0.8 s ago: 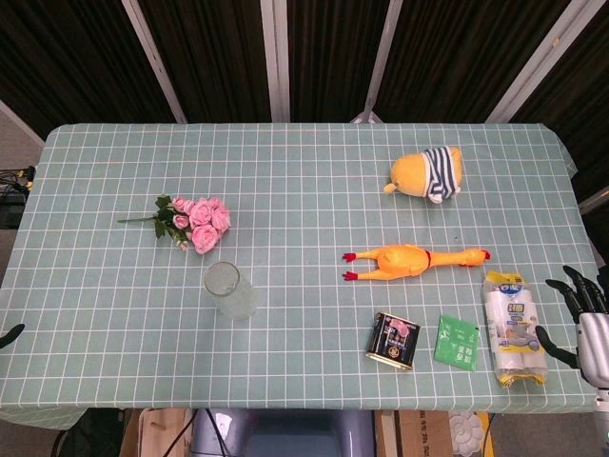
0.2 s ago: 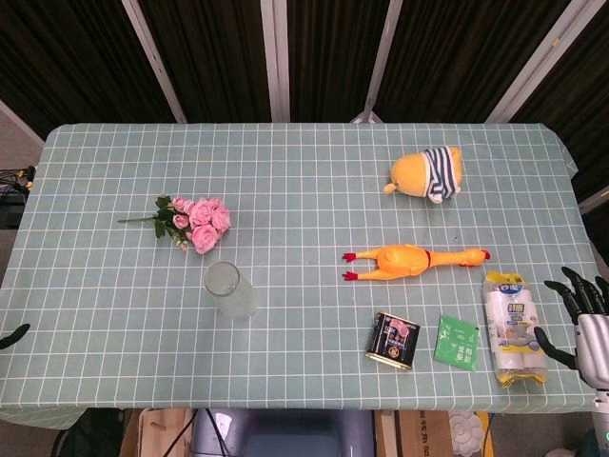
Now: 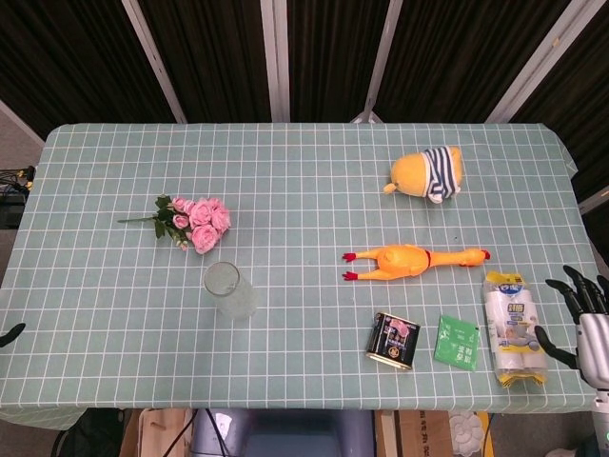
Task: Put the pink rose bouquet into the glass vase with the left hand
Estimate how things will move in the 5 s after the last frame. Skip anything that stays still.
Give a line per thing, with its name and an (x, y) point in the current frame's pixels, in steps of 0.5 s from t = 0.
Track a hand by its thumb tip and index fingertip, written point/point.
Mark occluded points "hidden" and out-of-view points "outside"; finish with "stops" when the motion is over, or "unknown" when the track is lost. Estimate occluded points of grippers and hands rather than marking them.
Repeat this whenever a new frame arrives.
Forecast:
pink rose bouquet: (191, 223) (191, 223) (191, 223) (191, 223) (191, 223) (190, 224) (190, 224) (182, 210) (153, 194) (131, 181) (178, 212)
left robot hand: (24, 326)/(0, 259) (31, 311)/(8, 242) (64, 272)/(52, 204) (116, 245)/(116, 181) (168, 249)/(176, 190) (184, 248)/(194, 196) (189, 241)/(197, 199) (182, 226)/(189, 185) (141, 219)/(158, 163) (103, 223)/(130, 145) (144, 255)/(172, 177)

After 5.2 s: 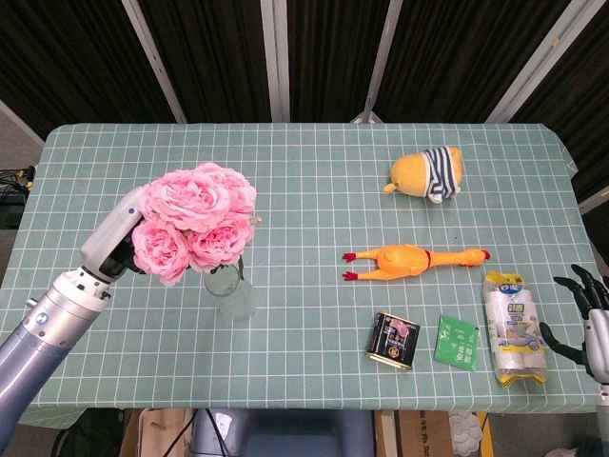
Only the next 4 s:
pink rose bouquet: (196, 225) (213, 238) (216, 239) (219, 250) (230, 281) (232, 293) stops
left robot hand: (160, 268)/(188, 190) (179, 276)/(208, 203) (184, 275)/(212, 204) (188, 283)/(220, 211) (199, 308)/(234, 228) (186, 314)/(207, 229) (138, 288)/(143, 202) (82, 305)/(65, 226) (72, 328)/(50, 256)

